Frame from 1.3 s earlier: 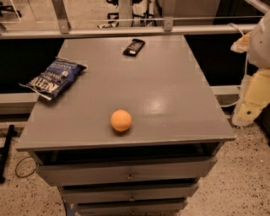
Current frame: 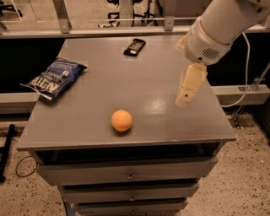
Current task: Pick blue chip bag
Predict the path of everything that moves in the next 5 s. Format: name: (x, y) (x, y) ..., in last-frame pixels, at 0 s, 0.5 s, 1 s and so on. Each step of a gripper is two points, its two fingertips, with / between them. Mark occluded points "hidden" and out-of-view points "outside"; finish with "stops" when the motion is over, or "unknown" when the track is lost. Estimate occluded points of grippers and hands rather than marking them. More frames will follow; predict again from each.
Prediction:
blue chip bag: (56, 78) (56, 78) (56, 78) (56, 78) (56, 78) (56, 78) (56, 78) (56, 78) (55, 78) (53, 76) (51, 73)
robot gripper: (181, 104)/(177, 46) (160, 101)/(157, 46) (145, 95)/(145, 44) (129, 85)/(134, 39) (107, 69)/(117, 29) (86, 66)/(100, 32) (67, 68)/(84, 39) (59, 77)/(74, 48) (54, 83)/(68, 56) (56, 80)/(66, 62) (59, 73)/(63, 67)

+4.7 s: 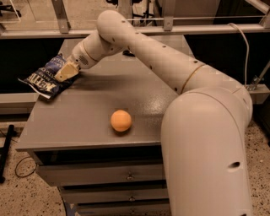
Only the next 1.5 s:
blue chip bag: (52, 76) (55, 70) (64, 58) (69, 49)
robot gripper: (57, 79)/(65, 64) (63, 69)/(66, 63) (73, 57)/(76, 51) (79, 47)/(82, 42)

